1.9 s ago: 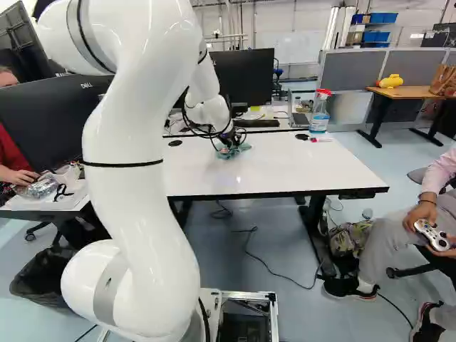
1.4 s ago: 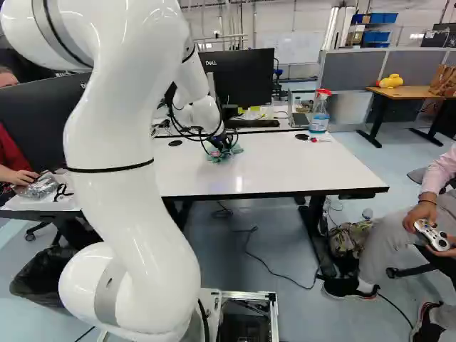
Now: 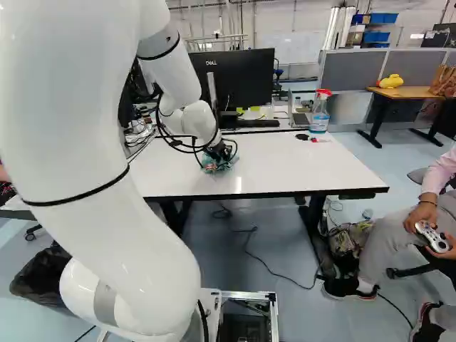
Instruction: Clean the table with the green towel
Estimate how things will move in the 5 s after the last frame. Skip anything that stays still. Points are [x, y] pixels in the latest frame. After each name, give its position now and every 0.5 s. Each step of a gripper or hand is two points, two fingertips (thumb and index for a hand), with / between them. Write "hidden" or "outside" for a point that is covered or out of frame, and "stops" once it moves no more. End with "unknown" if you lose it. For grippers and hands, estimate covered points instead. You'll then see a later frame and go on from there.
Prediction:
green towel: [218, 163] [227, 164] [226, 164] [217, 164] [205, 166] [197, 168] [196, 168] [203, 163] [209, 157] [216, 153] [221, 153]
robot's right gripper: [226, 164]/[230, 164] [236, 166]/[240, 166] [232, 162]/[235, 162] [220, 161]/[224, 161] [209, 163]/[212, 162] [199, 165]/[203, 165] [199, 165]/[203, 165] [202, 159]/[206, 158] [211, 150]/[214, 150] [220, 145]/[224, 146] [228, 146]/[231, 146]

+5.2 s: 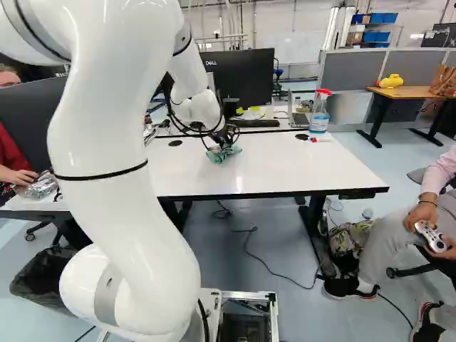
green towel: [223, 153] [223, 154] [223, 155] [217, 157] [215, 160] [222, 158] [227, 155] [226, 153] [221, 157] [218, 160] [214, 159]
robot's right gripper: [229, 148]/[232, 148] [230, 154]/[233, 154] [227, 154]/[230, 154] [219, 157]/[222, 157] [220, 161]/[223, 161] [230, 158]/[233, 158] [236, 154]/[240, 154] [231, 153]/[234, 153] [224, 157]/[228, 157] [224, 161]/[227, 161] [219, 157]/[222, 157]

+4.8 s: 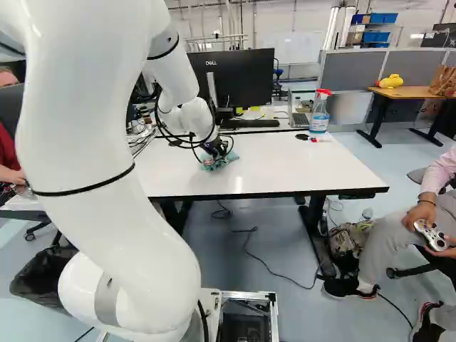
green towel: [218, 160] [209, 158] [199, 162] [192, 166] [190, 166] [190, 161] [188, 157] [180, 156] [171, 155] [160, 157] [150, 159]
robot's right gripper: [223, 159]/[226, 159] [212, 154]/[216, 154] [203, 158]/[206, 158] [194, 163]/[198, 163] [193, 162]/[197, 162] [194, 154]/[198, 154] [193, 150]/[197, 149] [184, 148]/[187, 148] [173, 148]/[177, 148] [163, 149]/[167, 148] [152, 150]/[156, 149]

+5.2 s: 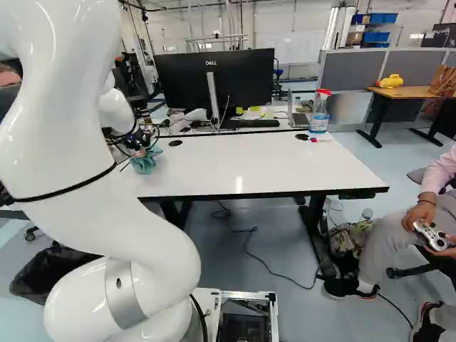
green towel: [145, 160] [135, 163] [125, 167] [124, 169] [126, 171] stops
robot's right gripper: [147, 151]/[151, 150] [135, 155]/[139, 154] [122, 160]/[126, 158] [122, 160]/[126, 158] [112, 162]/[134, 155] [108, 163]/[141, 153] [118, 163]/[151, 153] [130, 161]/[162, 153] [142, 160]/[174, 153] [154, 159]/[185, 153] [166, 157]/[196, 153]

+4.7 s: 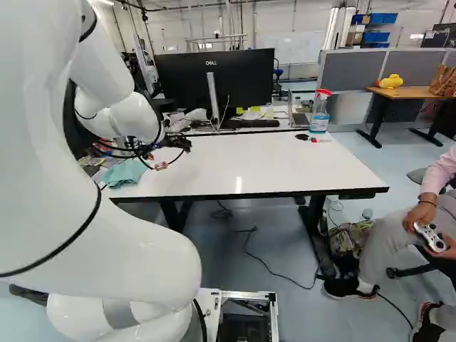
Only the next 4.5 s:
operator hand on the right: [440, 235]/[425, 247] [440, 235]/[425, 247] [440, 235]/[425, 247] [440, 235]/[425, 247] [443, 239]/[426, 247] [444, 240]/[426, 247] stops
robot's right gripper: [159, 158]/[190, 153] [170, 157]/[201, 153] [182, 156]/[213, 153] [194, 155]/[224, 154] [197, 154]/[227, 154] [197, 155]/[227, 154] [197, 156]/[227, 156] [198, 157]/[228, 157] [197, 160]/[227, 160] [196, 162]/[227, 162]

